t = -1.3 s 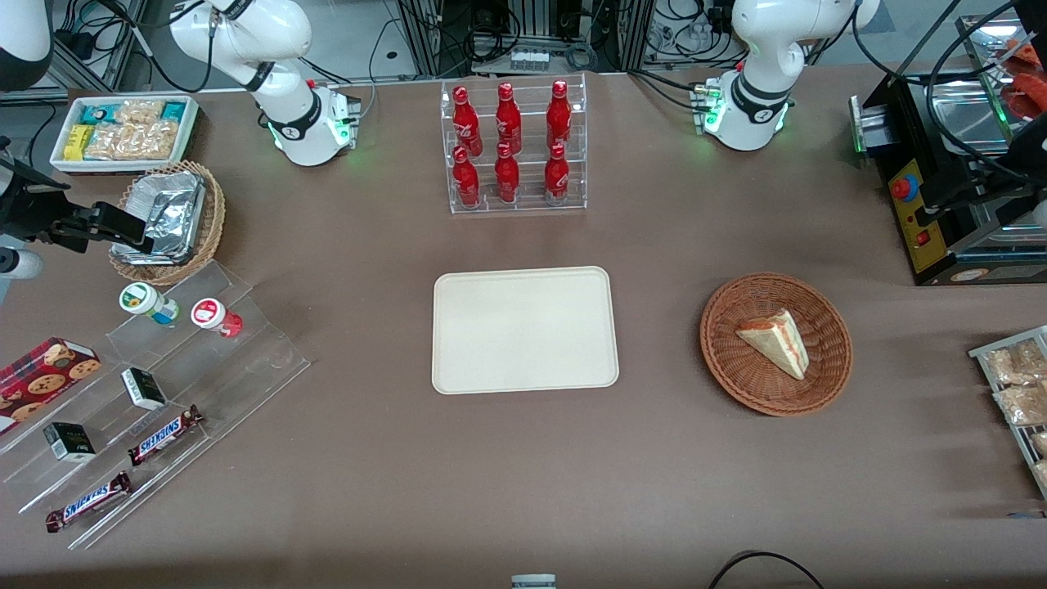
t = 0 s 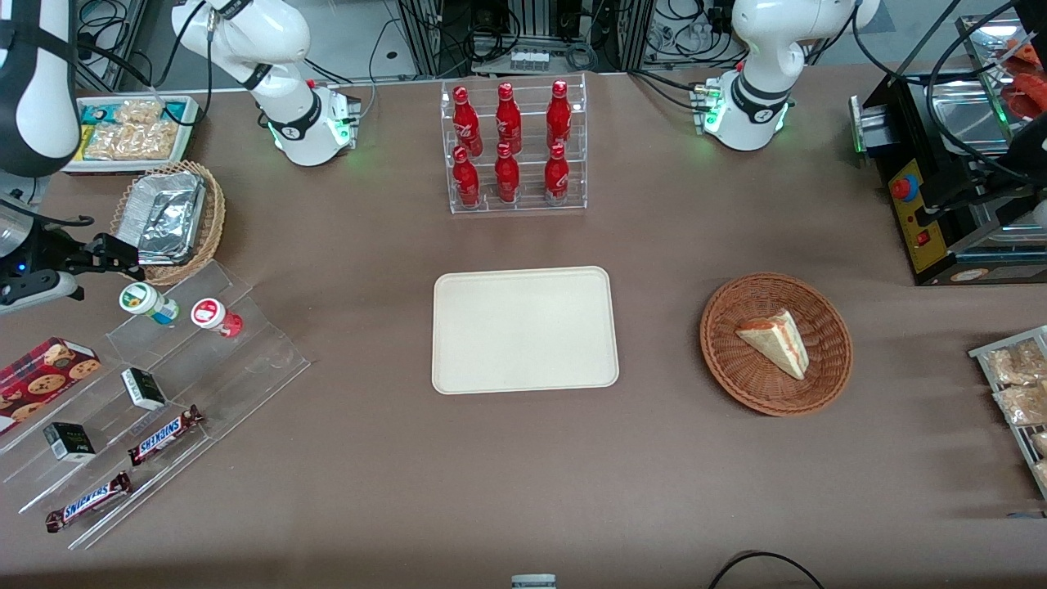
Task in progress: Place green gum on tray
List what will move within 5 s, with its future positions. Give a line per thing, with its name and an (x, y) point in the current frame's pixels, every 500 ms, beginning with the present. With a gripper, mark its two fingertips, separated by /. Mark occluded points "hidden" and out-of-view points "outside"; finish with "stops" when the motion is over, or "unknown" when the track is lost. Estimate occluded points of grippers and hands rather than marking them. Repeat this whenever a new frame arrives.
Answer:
gripper: (85, 295)/(141, 278) (93, 299)/(144, 277) (104, 307)/(155, 285) (107, 310)/(157, 288) (112, 313)/(160, 292) (124, 312)/(154, 298) (114, 307)/(144, 293) (145, 299)/(179, 284) (290, 287)/(324, 278) (431, 286)/(463, 284) (507, 301)/(534, 300)

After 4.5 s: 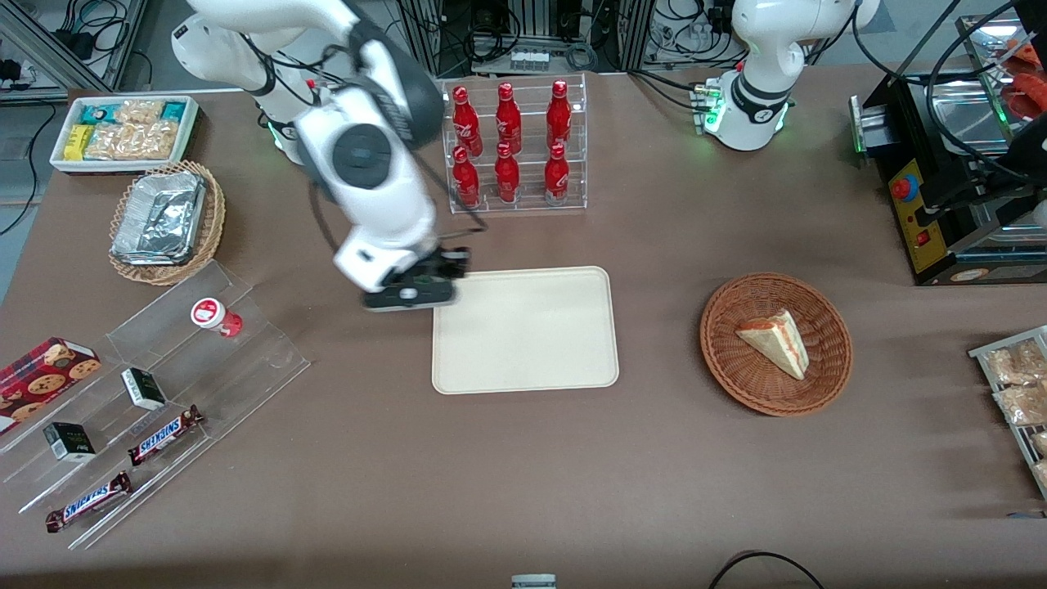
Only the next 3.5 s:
gripper: (418, 286)/(450, 283) (505, 300)/(532, 299) (508, 306)/(535, 305) (509, 309)/(535, 308) (499, 312)/(540, 311) (464, 307)/(513, 309) (338, 294)/(395, 295) (170, 271)/(233, 267)

